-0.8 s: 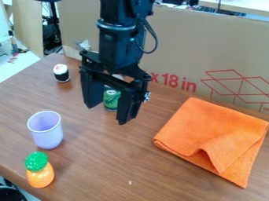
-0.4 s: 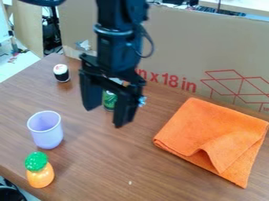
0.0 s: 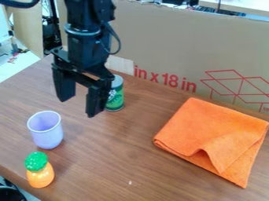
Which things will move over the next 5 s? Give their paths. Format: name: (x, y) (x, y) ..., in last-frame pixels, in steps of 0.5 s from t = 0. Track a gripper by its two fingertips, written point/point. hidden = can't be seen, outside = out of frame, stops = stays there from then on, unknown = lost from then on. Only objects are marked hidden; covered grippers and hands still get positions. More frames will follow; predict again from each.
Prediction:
lavender plastic cup: (45, 130) (45, 130) (45, 130) (45, 130) (45, 130) (47, 131) (61, 109) (51, 83) (23, 75) (16, 83) (10, 89)
black robot gripper: (67, 99)/(92, 115) (46, 102)/(71, 117) (34, 110)/(57, 124) (42, 122)/(63, 136) (48, 132)/(69, 146) (52, 136)/(61, 141) (65, 114)/(71, 117) (55, 86)/(60, 89) (27, 76)/(32, 78) (21, 84)/(26, 86) (15, 90)/(21, 92)

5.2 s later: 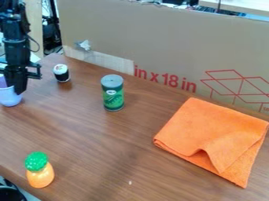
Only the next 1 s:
lavender plastic cup: (8, 91) (3, 95) (3, 95)
black robot gripper: (13, 92)/(19, 94) (2, 89)/(18, 90) (2, 74)/(26, 77)

